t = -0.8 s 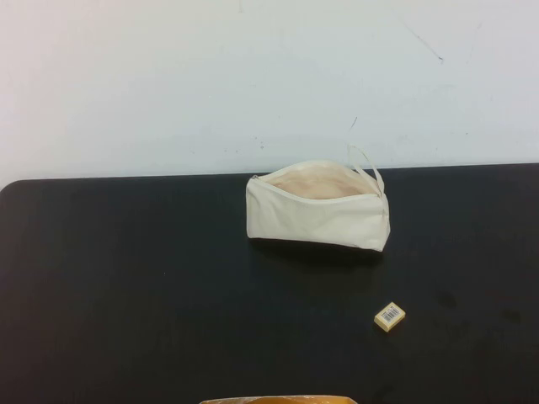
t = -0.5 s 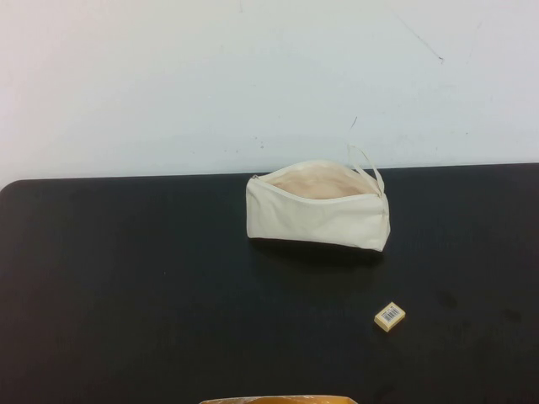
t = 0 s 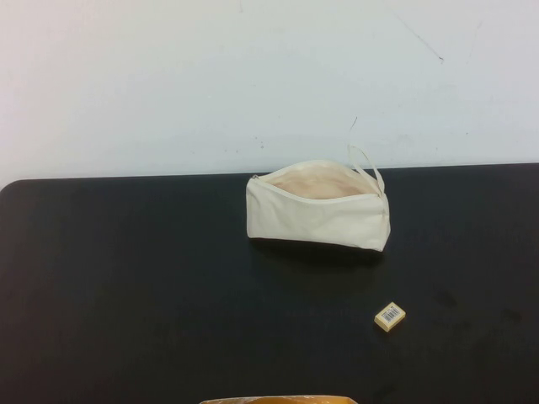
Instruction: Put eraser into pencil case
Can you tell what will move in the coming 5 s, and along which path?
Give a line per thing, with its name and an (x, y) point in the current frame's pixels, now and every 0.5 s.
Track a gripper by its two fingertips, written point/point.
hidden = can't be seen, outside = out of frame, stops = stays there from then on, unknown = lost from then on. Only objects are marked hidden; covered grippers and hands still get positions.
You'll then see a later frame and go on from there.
black robot gripper: outside outside outside outside outside outside (477, 274)/(502, 308) (456, 283)/(480, 312) (421, 297)/(443, 317) (387, 311)/(406, 323) (333, 179)/(350, 195)

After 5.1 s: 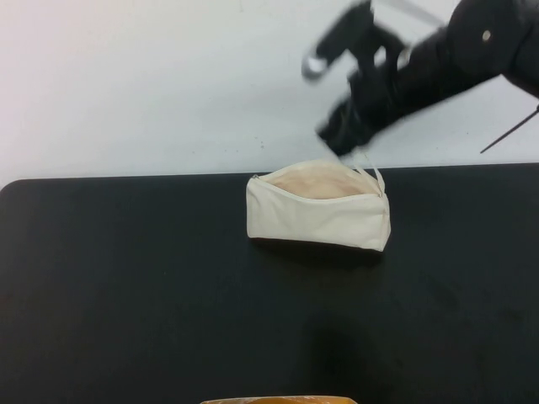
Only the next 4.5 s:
black robot gripper: (319, 133)/(336, 151) (301, 158)/(316, 177) (307, 95)/(326, 110) outside outside outside outside outside outside outside

